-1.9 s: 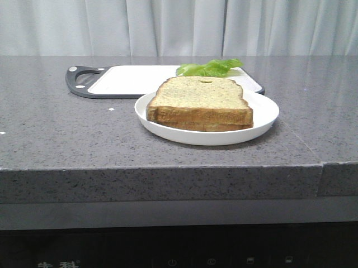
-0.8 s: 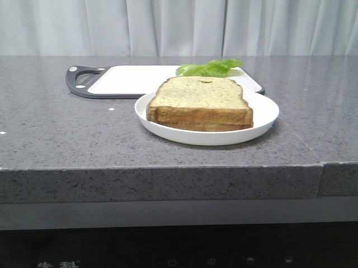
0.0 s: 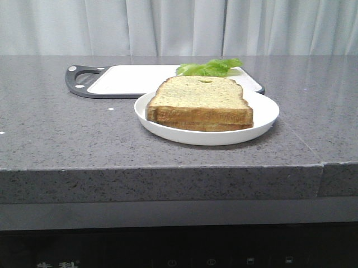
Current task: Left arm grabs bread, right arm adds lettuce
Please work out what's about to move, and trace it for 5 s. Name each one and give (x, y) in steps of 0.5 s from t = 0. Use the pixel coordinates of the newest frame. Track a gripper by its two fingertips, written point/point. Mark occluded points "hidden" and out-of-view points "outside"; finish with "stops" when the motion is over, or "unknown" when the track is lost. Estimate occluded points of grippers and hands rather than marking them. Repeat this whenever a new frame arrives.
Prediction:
thick bread slice: (200, 100) (200, 100) (200, 100) (200, 100) (200, 100) (200, 97) (199, 95) (189, 80) (99, 33) (13, 5) (8, 12)
left gripper: outside outside outside outside (154, 31)/(92, 43) (163, 48)/(119, 58) (172, 65)/(146, 73) (177, 58)/(166, 65) outside outside outside
right gripper: outside outside outside outside outside outside outside outside outside (316, 20)/(352, 13) (223, 55)/(246, 45)

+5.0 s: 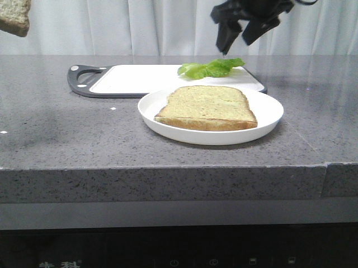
thick bread slice: (8, 12) (7, 16) (4, 20) (4, 21) (4, 21) (4, 21) hidden hidden hidden hidden (208, 80)
green lettuce leaf: (210, 69) (209, 70) (212, 43) (212, 62) (212, 75) (210, 93) (210, 96) (209, 96) (209, 97) (209, 99) (209, 101)
right gripper: (223, 54)/(247, 44) (219, 75)/(225, 73) (227, 47)/(232, 46) (232, 69)/(239, 68) (232, 86)/(241, 85) (226, 89)/(235, 89) outside outside outside outside outside

